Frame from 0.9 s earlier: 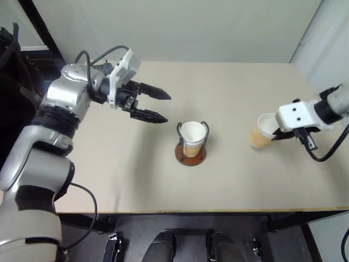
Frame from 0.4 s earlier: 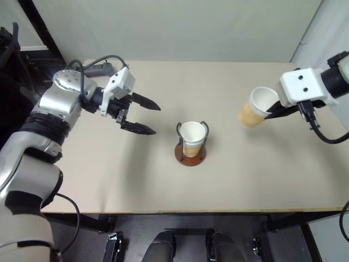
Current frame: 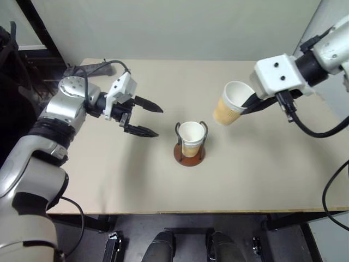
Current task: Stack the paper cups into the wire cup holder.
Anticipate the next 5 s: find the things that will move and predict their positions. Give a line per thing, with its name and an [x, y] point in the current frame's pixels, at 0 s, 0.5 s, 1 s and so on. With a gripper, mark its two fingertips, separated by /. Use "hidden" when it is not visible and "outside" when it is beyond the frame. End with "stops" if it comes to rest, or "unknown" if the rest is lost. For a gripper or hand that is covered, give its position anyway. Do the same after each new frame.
tan and white paper cup: [233, 103] [204, 109] [197, 114] [192, 119] [189, 120] [187, 119] [186, 117] [186, 118] [185, 125] [185, 131] [182, 133]
left gripper: [163, 112]/[159, 135] [171, 115]/[164, 139] [172, 116]/[166, 140] [168, 122]/[161, 146] [163, 125]/[155, 149] [161, 127]/[154, 150] [161, 127]/[154, 150] [161, 127]/[154, 150] [161, 127]/[154, 150] [161, 121]/[156, 144] [146, 103]/[146, 122]
right gripper: [242, 106]/[240, 114] [213, 112]/[212, 120] [205, 117]/[205, 125] [200, 122]/[201, 129] [197, 124]/[198, 130] [195, 123]/[196, 129] [193, 120]/[194, 126] [193, 121]/[194, 127] [193, 124]/[198, 131] [190, 99]/[201, 124] [241, 95]/[237, 118]

